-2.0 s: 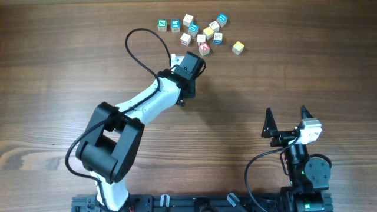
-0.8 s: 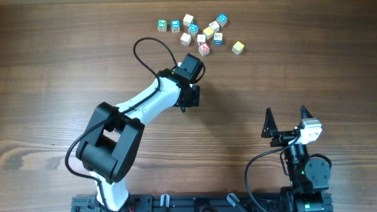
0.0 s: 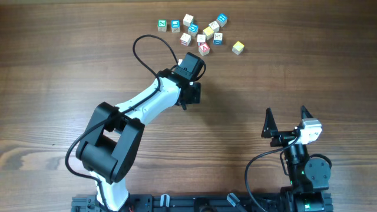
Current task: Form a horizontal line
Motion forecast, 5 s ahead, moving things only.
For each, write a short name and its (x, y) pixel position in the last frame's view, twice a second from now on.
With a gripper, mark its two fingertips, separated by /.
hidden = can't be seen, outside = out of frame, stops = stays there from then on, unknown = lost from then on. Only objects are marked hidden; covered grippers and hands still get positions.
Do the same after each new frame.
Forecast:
robot's left gripper: (189, 95)/(189, 95) (187, 95)/(187, 95) (185, 94)/(185, 94) (182, 95)/(182, 95) (181, 96)/(181, 96) (180, 97)/(180, 97) (179, 97)/(179, 97) (179, 92)/(184, 92) (177, 26)/(177, 26) outside outside

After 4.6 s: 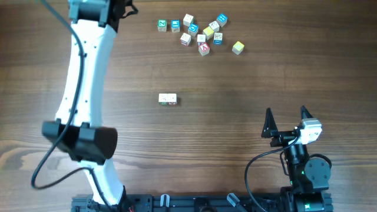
robot's left gripper: outside (158, 1)/(159, 1) (160, 19)/(164, 18) (163, 26)/(186, 31) (163, 26)/(186, 33) (170, 33)/(187, 40) (182, 33)/(196, 39) (183, 34)/(194, 39) (184, 37)/(189, 39) (137, 26)/(145, 26) (134, 87)/(141, 85)

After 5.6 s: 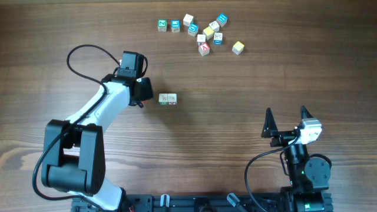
white block with red markings: (144, 98) hidden hidden (145, 98) (145, 98) (145, 98) (146, 98) (147, 98) (149, 98) (150, 97) (153, 97)
robot's left gripper: (138, 93)/(144, 92) (136, 96)/(147, 95) (141, 95)/(148, 94) (138, 82)/(146, 81) (124, 99)/(124, 99) (129, 100)/(129, 100) (134, 100)/(134, 100) (142, 101)/(143, 101) (143, 101)/(143, 101) (141, 91)/(141, 91) (147, 88)/(147, 88)

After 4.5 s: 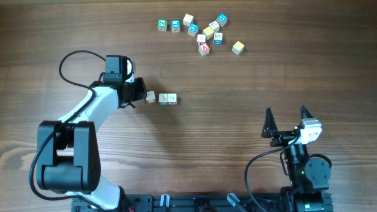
robot's left gripper: (141, 91)/(141, 91) (147, 88)/(147, 88) (153, 79)/(153, 79) (152, 85)/(152, 85) (152, 88)/(152, 88) (152, 81)/(152, 81) (155, 89)/(155, 89) (155, 91)/(155, 91) (154, 89)/(154, 89) (154, 93)/(154, 93) (143, 96)/(143, 96)

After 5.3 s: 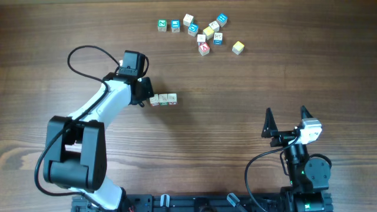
robot's left gripper: (141, 93)/(141, 93) (147, 94)/(147, 94) (150, 94)/(150, 94) (131, 92)/(131, 92) (95, 102)/(117, 88) stops
robot's right gripper: (269, 109)/(301, 106) (269, 109)/(301, 106) (269, 109)/(301, 106) (269, 109)/(301, 106) (269, 109)/(301, 106) (269, 109)/(301, 106) (269, 109)/(301, 106) (277, 110)/(310, 103) (296, 112)/(290, 102) (293, 112)/(287, 102) (253, 116)/(284, 101)

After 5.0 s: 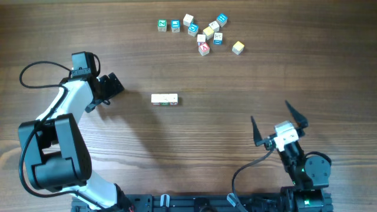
red letter A block: (204, 49) (204, 49) (204, 49) (204, 49) (204, 49) hidden hidden hidden (200, 94) (194, 102) (195, 101)
robot's right gripper: (253, 116)/(284, 101) (268, 83)/(299, 80) (257, 13)/(289, 15) (248, 31)/(259, 34) (193, 46)/(212, 39) (200, 48)/(210, 44) (200, 47)/(208, 44) (209, 41)/(216, 39) (200, 87)/(207, 87) (193, 97)/(200, 97) (193, 97)/(200, 97)

